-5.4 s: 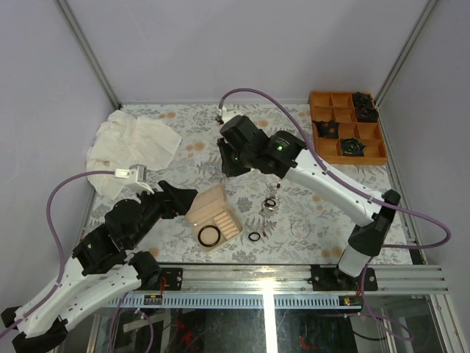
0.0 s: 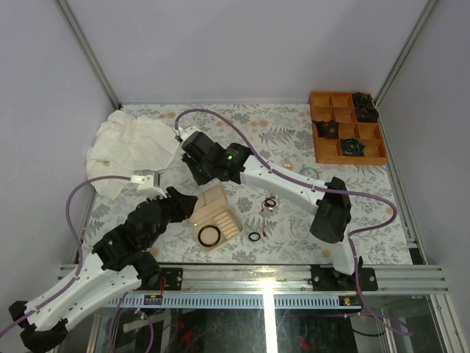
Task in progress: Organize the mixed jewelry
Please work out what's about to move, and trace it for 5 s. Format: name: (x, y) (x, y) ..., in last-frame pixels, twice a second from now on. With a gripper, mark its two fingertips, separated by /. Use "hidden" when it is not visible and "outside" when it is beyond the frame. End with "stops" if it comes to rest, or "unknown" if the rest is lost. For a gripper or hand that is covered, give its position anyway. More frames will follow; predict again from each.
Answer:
robot's left gripper: (187, 198)/(195, 196) (191, 195)/(196, 194) (198, 189)/(205, 189) (203, 188)/(203, 188) (200, 187)/(206, 188) (203, 188)/(205, 188) (203, 186)/(203, 186) (201, 187)/(201, 187) (202, 189)/(202, 189) (202, 189)/(203, 189) (204, 188)/(206, 189)

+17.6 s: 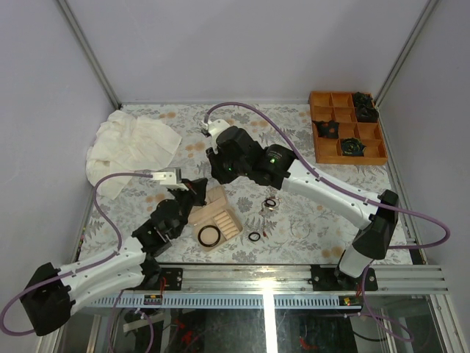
robot's left gripper: (206, 177)/(206, 177) (201, 180)/(201, 180) (198, 182)/(198, 182) (198, 176)/(198, 176) (195, 178)/(195, 178) (195, 184)/(195, 184) (195, 190)/(195, 190) (195, 197)/(195, 197) (196, 201)/(196, 201) (194, 205)/(194, 205) (191, 205)/(191, 205)
robot's right gripper: (213, 174)/(216, 171) (214, 174)/(217, 172) (216, 173)/(219, 171) (215, 170)/(218, 168) (215, 169)/(218, 167) (217, 176)/(220, 174) (213, 182)/(216, 180) (212, 188)/(215, 186) (212, 191)/(215, 190) (209, 189)/(211, 187) (205, 190)/(208, 188)

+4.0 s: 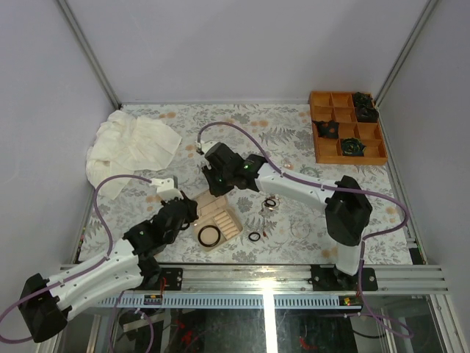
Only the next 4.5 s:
robot's left gripper: (196, 202)/(196, 202) (194, 205)/(194, 205) (191, 205)/(191, 205) (189, 204)/(189, 204) (190, 202)/(190, 202) (190, 201)/(190, 201) (191, 202)/(191, 202) (192, 202)/(192, 202) (194, 202)/(194, 202) (193, 191)/(193, 191)
robot's right gripper: (212, 192)/(215, 190) (208, 188)/(211, 187) (205, 190)/(208, 188) (203, 189)/(205, 188) (202, 189)/(205, 187) (201, 184)/(204, 182) (201, 183)/(204, 181) (200, 184)/(203, 183) (200, 185)/(202, 183) (199, 180)/(202, 178)

